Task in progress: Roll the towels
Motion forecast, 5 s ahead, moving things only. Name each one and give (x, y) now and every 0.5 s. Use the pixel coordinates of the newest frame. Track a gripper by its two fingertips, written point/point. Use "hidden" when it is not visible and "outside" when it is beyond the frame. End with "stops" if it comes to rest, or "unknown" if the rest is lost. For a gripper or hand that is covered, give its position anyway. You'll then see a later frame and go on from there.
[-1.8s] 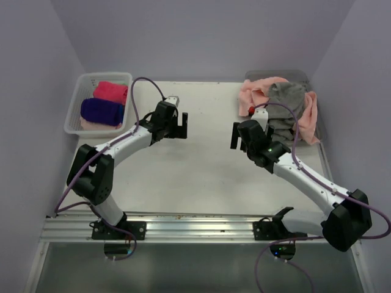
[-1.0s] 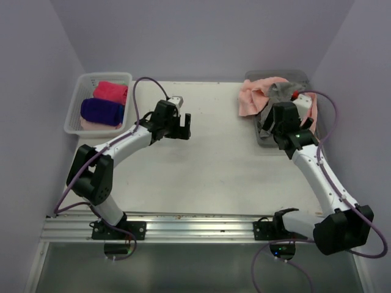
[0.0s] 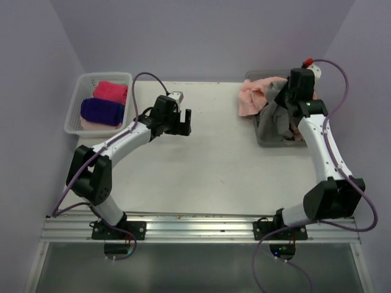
grey towel: (279, 111) (235, 132) (199, 152) (194, 160) (194, 160) (193, 159) (194, 133) (193, 114) (187, 125) (177, 137) (176, 137)
robot's left gripper: (171, 128)/(190, 131) (146, 118)/(166, 115) (131, 111)/(151, 104) (165, 127)/(183, 127) (185, 134)/(191, 134) (187, 133)/(187, 133) (155, 100)/(155, 100) (138, 80)/(138, 80) (151, 96)/(151, 96) (152, 106)/(152, 106) (151, 106)/(151, 106)
robot's right gripper: (280, 96)/(280, 97) (226, 76)/(226, 76) (192, 127)/(197, 125) (216, 141)/(233, 140) (206, 166)/(222, 164) (198, 175)/(199, 175) (215, 121)/(215, 121) (231, 90)/(231, 90) (225, 79)/(228, 79) (223, 124)/(238, 123) (220, 142)/(235, 145)

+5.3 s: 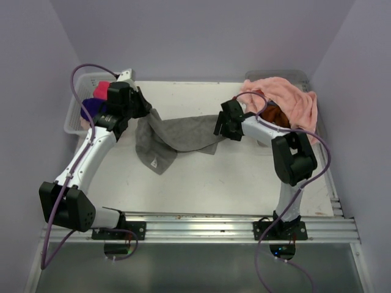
grey towel: (176, 137) (176, 137) (179, 125) (206, 92) (206, 143) (202, 143) (202, 143) (202, 142) (202, 140) (194, 144) (191, 146)
robot's left gripper: (151, 106)/(151, 106) (151, 106)/(151, 106) (154, 93)/(154, 93) (145, 73)/(145, 73) (137, 151)/(155, 144) (123, 152)/(136, 146) (120, 164)/(131, 157) (128, 155)/(129, 155) (118, 149)/(118, 149) (102, 150)/(102, 150) (98, 149)/(98, 149)
robot's right gripper: (217, 134)/(231, 138) (225, 134)/(225, 134) (226, 104)/(226, 104) (266, 76)/(266, 76) (256, 162)/(268, 167) (250, 159)/(261, 164) (247, 158)/(257, 162) (247, 158)/(258, 162) (251, 167)/(263, 173) (250, 168)/(260, 174) (246, 165)/(256, 170)

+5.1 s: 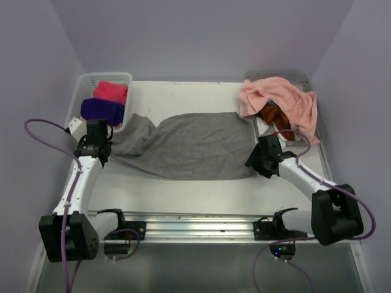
grey towel: (191, 146) (191, 146) (191, 145) (191, 138) (191, 131) (185, 161) (191, 178) (190, 164) (191, 172) (193, 175) (194, 178)
robot's left gripper: (99, 148)/(99, 148) (103, 148)/(103, 148) (103, 147)/(103, 147) (100, 118)/(100, 118) (69, 93)/(69, 93) (61, 116)/(61, 116) (108, 140)/(108, 140) (112, 128)/(112, 128) (108, 150)/(108, 150) (113, 173)/(113, 173) (114, 177)/(114, 177)
robot's right gripper: (247, 165)/(259, 172) (242, 174)/(253, 180) (244, 172)/(247, 174) (261, 136)/(261, 136) (309, 114)/(309, 114) (323, 141)/(323, 141) (268, 140)/(268, 140) (261, 122)/(261, 122) (271, 152)/(271, 152) (272, 182)/(272, 182) (275, 189)/(275, 189)

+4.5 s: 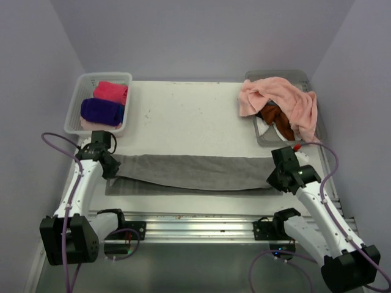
grey towel: (193, 175) (195, 178) (195, 179) (195, 179) (192, 178) (186, 175) (186, 175) (186, 174) (190, 171) (196, 167) (195, 166)
robot's left gripper: (113, 174)/(113, 174) (114, 177)/(114, 177) (107, 180)/(118, 168) (135, 162)/(142, 157) (133, 164)/(141, 159) (122, 158)/(131, 152) (114, 169)/(122, 163) (118, 174)/(125, 168) (126, 171)/(134, 166) (157, 159)/(165, 156) (138, 169)/(145, 164)
robot's right gripper: (272, 183)/(272, 183) (275, 189)/(275, 189) (269, 185)/(281, 194) (258, 177)/(264, 179) (252, 175)/(257, 177) (245, 170)/(252, 173) (267, 172)/(277, 178) (269, 176)/(269, 176) (275, 162)/(275, 162) (247, 138)/(247, 138) (222, 141)/(222, 141)

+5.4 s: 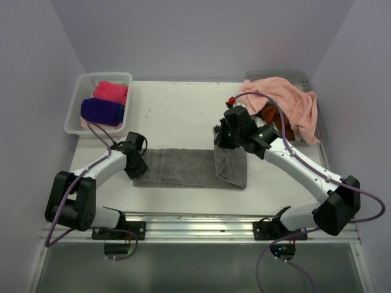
grey towel: (194, 167) (196, 166) (186, 167) (181, 169) (180, 169) (180, 169) (179, 169) (179, 169) (175, 166) (171, 164) (170, 161)
robot's left gripper: (138, 176)/(144, 172) (148, 170)/(155, 167) (126, 172)/(133, 168) (128, 172)/(134, 168) (128, 171)/(134, 168) (116, 162)/(125, 156) (138, 157)/(148, 152) (144, 158)/(146, 158) (140, 142)/(140, 142) stops
robot's right gripper: (216, 142)/(216, 142) (197, 144)/(197, 144) (176, 146)/(176, 146) (156, 153)/(156, 153) (146, 160)/(147, 160) (163, 153)/(172, 151) (199, 144)/(209, 144) (199, 144)/(209, 144) (201, 145)/(214, 145) (201, 163)/(215, 163) (207, 165)/(207, 165)

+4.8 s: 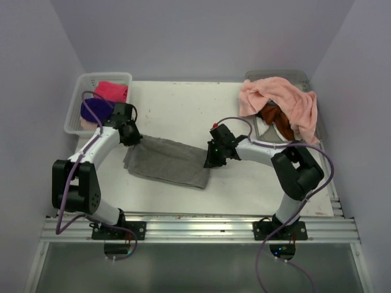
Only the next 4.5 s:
grey towel: (169, 162) (170, 159) (170, 158) (170, 157) (169, 157) (166, 156) (168, 157) (178, 157) (189, 156) (194, 156)
robot's left gripper: (138, 142)/(138, 142) (140, 131)/(140, 131) (135, 141)/(145, 137) (132, 149)/(143, 145) (137, 154)/(137, 154) (123, 155)/(136, 149) (144, 149)/(148, 148) (156, 153)/(158, 152) (179, 143)/(182, 143) (170, 136)/(176, 136)
robot's right gripper: (206, 166)/(207, 167) (208, 161)/(209, 161) (205, 160)/(219, 161) (209, 158)/(224, 159) (209, 159)/(224, 159) (207, 159)/(223, 159) (197, 153)/(205, 151) (209, 161)/(209, 161) (214, 182)/(223, 180) (202, 130)/(208, 130)

